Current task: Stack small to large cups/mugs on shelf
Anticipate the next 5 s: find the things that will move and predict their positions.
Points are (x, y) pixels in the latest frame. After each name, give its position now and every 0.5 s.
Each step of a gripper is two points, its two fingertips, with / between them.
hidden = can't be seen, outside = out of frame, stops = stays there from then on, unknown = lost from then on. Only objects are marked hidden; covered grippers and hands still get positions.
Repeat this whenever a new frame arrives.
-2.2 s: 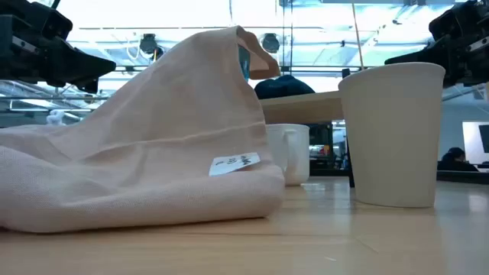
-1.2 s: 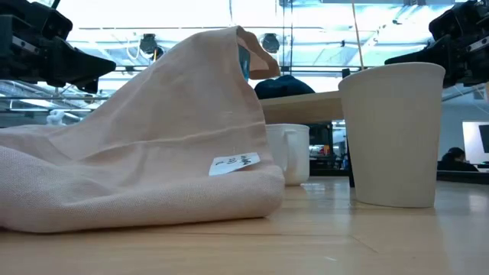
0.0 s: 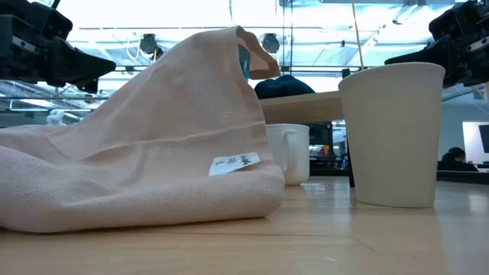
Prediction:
robot's left gripper: (115, 67)/(115, 67) (115, 67)/(115, 67) (115, 67)/(115, 66) (115, 65)/(115, 65) (101, 1)/(100, 1) outside (133, 0)/outside (108, 44)/(95, 23) (101, 75)/(94, 61) (105, 100)/(100, 91) (109, 121)/(104, 116)
robot's right gripper: (389, 73)/(389, 73) (389, 73)/(389, 73) (389, 73)/(389, 73) (387, 60)/(387, 60) (387, 53)/(387, 53) (383, 57)/(383, 57) (383, 58)/(380, 61) stops

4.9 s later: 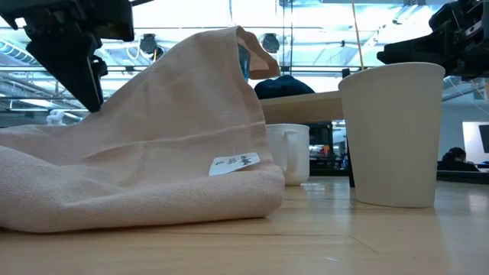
pink cloth: (157, 153) (157, 153) (157, 153) (155, 151) (138, 136) (104, 124) (67, 121) (35, 135) (20, 163) stops
robot's left gripper: (107, 118)/(102, 114) (115, 121)/(110, 115) (110, 122)/(105, 117) (103, 118)/(103, 118) (111, 83)/(111, 83) outside outside outside outside outside outside

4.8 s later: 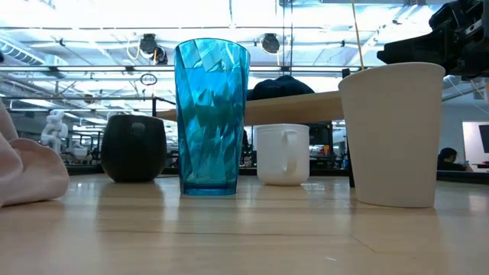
robot's right gripper: (385, 58)/(379, 63) (385, 58)/(379, 63) (385, 56)/(379, 62) (390, 19)/(384, 25) outside (302, 26)/(300, 27) (292, 43)/(288, 43) (297, 64)/(291, 64) (296, 77)/(290, 76) (299, 82)/(293, 81) (298, 82)/(295, 82)

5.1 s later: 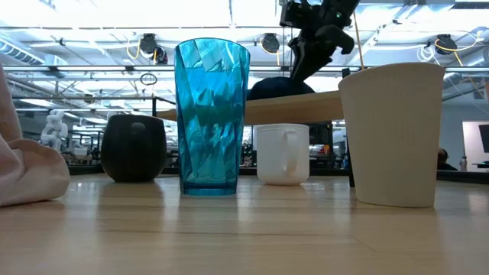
dark blue cloth: (272, 89) (268, 83) (271, 49) (304, 51) (343, 36) (329, 30) (368, 35) (393, 50) (373, 95) (383, 116) (392, 138)
robot's right gripper: (297, 82)/(296, 82) (283, 64)/(283, 64) outside outside outside outside outside outside outside (384, 13)/(384, 13) (381, 54)/(381, 54)

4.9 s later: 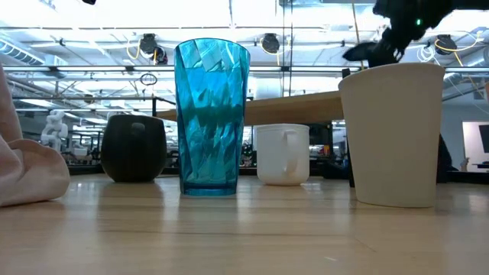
dark blue cloth: (391, 136) (396, 145) (397, 157) stops
robot's right gripper: (380, 45)/(380, 45) (384, 66)/(384, 66) (388, 90)/(388, 90) (385, 100)/(386, 99) (378, 89)/(390, 82) (376, 82)/(389, 74) outside outside outside outside outside

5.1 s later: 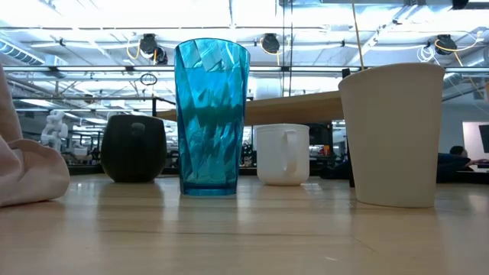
robot's left gripper: outside outside outside outside outside outside (213, 44)/(213, 26) (207, 73)/(208, 57) (207, 93)/(209, 78) (210, 92)/(211, 78) (211, 93)/(213, 80)

